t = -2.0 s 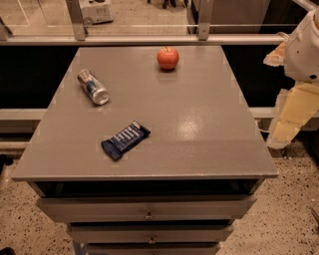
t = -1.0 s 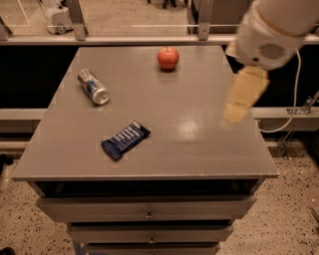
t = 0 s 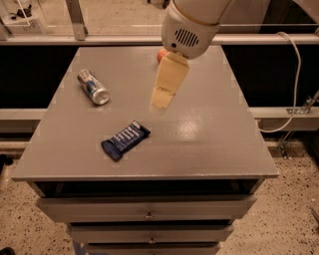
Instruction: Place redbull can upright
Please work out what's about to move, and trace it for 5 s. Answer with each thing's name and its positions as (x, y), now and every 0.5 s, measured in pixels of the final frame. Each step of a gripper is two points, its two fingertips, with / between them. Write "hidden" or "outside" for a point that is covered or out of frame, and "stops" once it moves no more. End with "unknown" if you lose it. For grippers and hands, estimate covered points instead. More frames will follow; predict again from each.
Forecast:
blue and silver Red Bull can: (93, 87) (93, 87) (93, 87) (93, 87) (93, 87) (93, 87) (93, 87) (93, 87) (93, 87) (95, 83) (101, 72)
robot gripper with yellow fingers: (157, 111)/(168, 41) (113, 96)/(132, 35) (69, 81)/(96, 28) (58, 88)/(98, 41) (47, 94)/(101, 54) (45, 97)/(99, 62) (46, 97)/(99, 65) (59, 95)/(100, 69) (72, 93)/(102, 73) (82, 87)/(103, 72) (86, 71)/(104, 60)

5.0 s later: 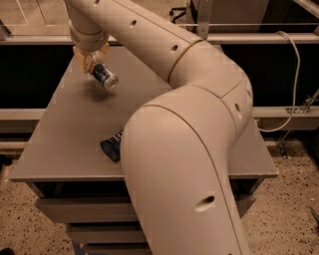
blue and silver Red Bull can: (101, 72) (102, 64) (93, 63) (90, 63) (106, 59) (113, 59) (110, 69) (111, 75) (114, 83) (116, 84) (118, 85)
robot gripper with yellow fingers: (86, 71)/(104, 60) (84, 60)/(102, 49) (74, 58)/(90, 46) (74, 57)/(89, 45) (92, 53)/(107, 40) (101, 55)/(114, 41) (99, 68)/(112, 50) (101, 75)/(112, 57) (104, 82)/(115, 65) (109, 90)/(124, 65) (113, 97)/(134, 65)

